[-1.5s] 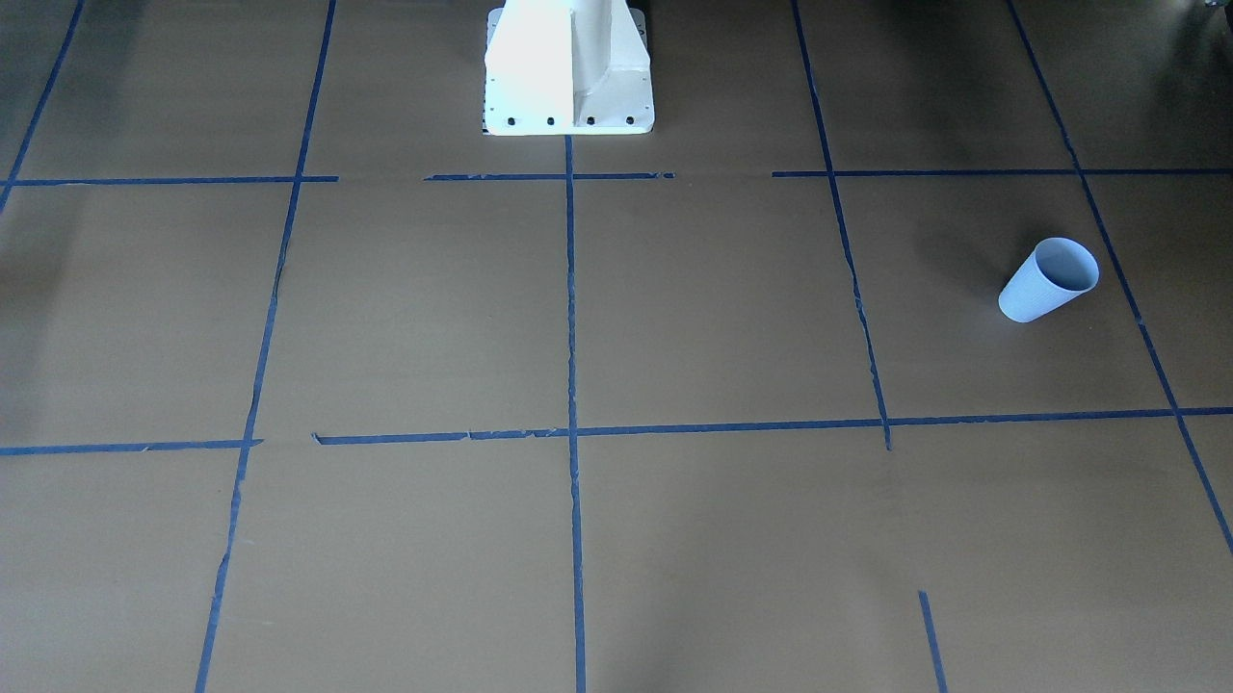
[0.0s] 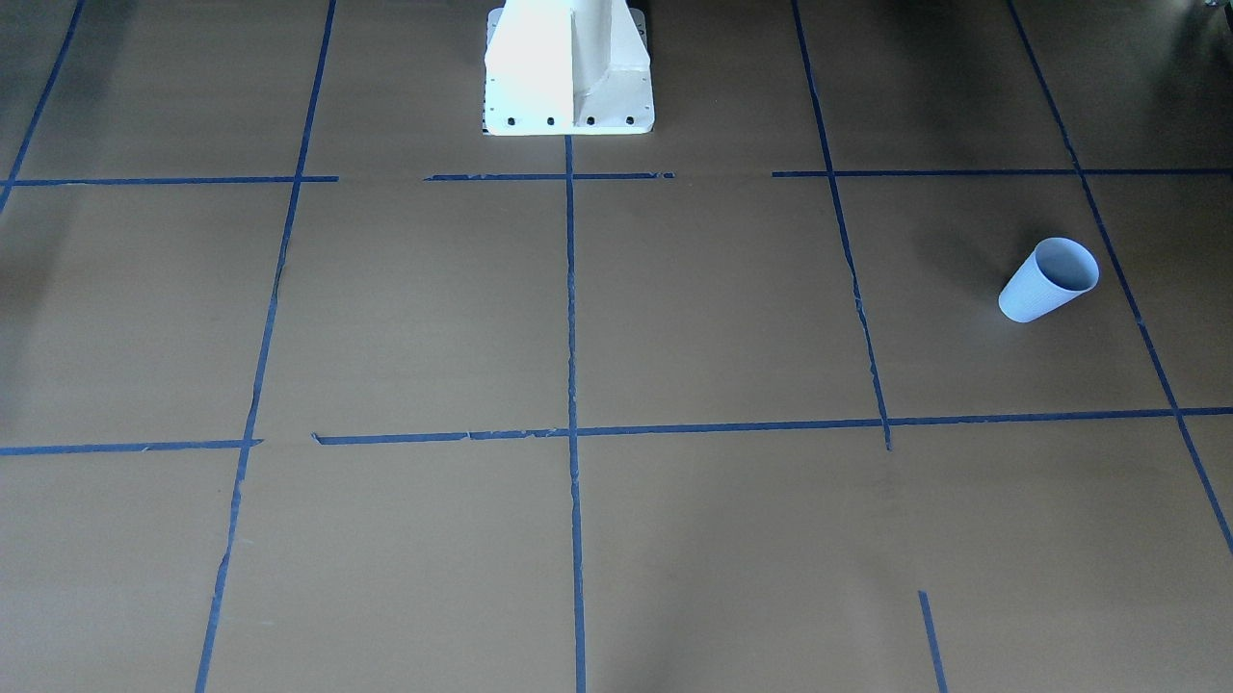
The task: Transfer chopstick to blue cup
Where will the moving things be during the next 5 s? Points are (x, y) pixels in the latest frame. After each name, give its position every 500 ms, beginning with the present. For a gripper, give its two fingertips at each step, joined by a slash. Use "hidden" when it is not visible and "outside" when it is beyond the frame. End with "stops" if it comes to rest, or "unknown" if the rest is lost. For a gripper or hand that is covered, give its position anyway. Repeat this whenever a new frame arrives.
light blue cup: (1048, 279) (1048, 279) (1048, 279) (1048, 279) (1029, 284) (845, 290) (653, 293) (615, 285) (577, 276) stops
robot's left gripper: outside outside/(1195, 213) (1178, 266)/(1113, 258) (1110, 268)/(1052, 261) (1069, 279)/(1050, 277) (926, 310)/(923, 310) (664, 283)/(661, 283) (604, 263)/(601, 264) (606, 262)/(593, 263) (630, 240)/(569, 236) (651, 246)/(579, 240)

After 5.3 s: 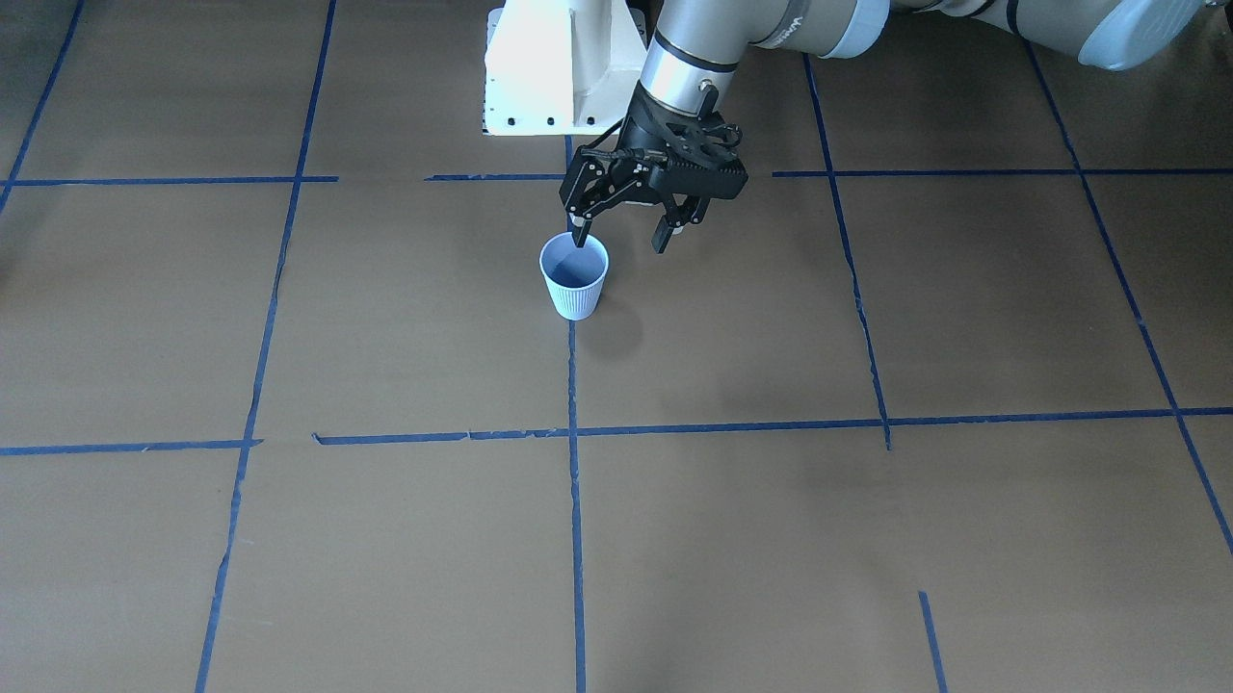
pink chopstick: hidden hidden hidden hidden hidden hidden hidden hidden (54, 339) (255, 294) (473, 246)
robot's left gripper: (654, 248)/(581, 242) (671, 254)/(597, 247) (678, 251)/(602, 244) (680, 249)/(605, 242) (769, 254)/(692, 244) (960, 285)/(880, 277) (1003, 308)/(923, 303) (1068, 328)/(983, 321) (1117, 341)/(1029, 332) (1136, 337)/(1049, 327) (1139, 337)/(1051, 326)
robot's right gripper: outside outside outside outside outside outside outside outside outside (388, 293)/(381, 299) (527, 226)/(521, 231)

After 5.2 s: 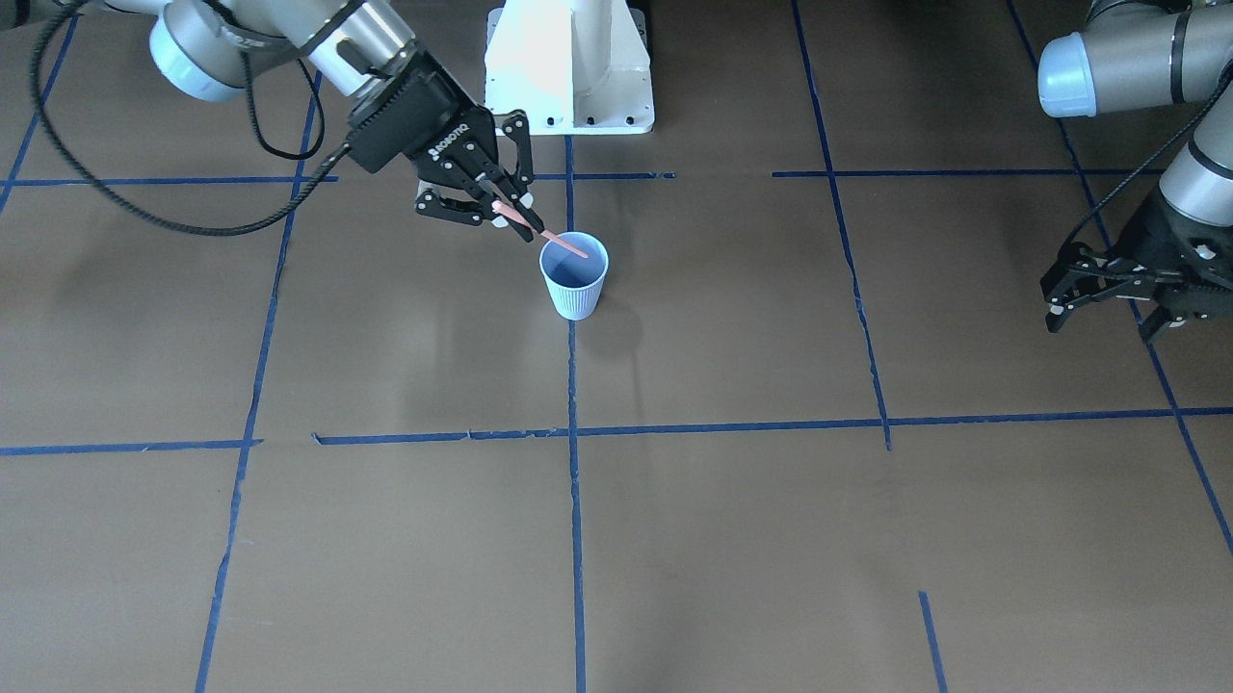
pink chopstick: (541, 231) (557, 236) (560, 251) (561, 268) (562, 283) stops
robot's left gripper: (1139, 337)/(1052, 326) (1138, 337)/(1051, 326) (1138, 336)/(1051, 326) (1166, 335)/(1078, 323) outside/(1222, 323) outside outside outside outside outside outside
robot's right gripper: (546, 224)/(540, 229) (565, 228)/(559, 233) (561, 241)/(552, 247) (527, 222)/(474, 254) (256, 304)/(176, 328) outside outside outside outside outside outside

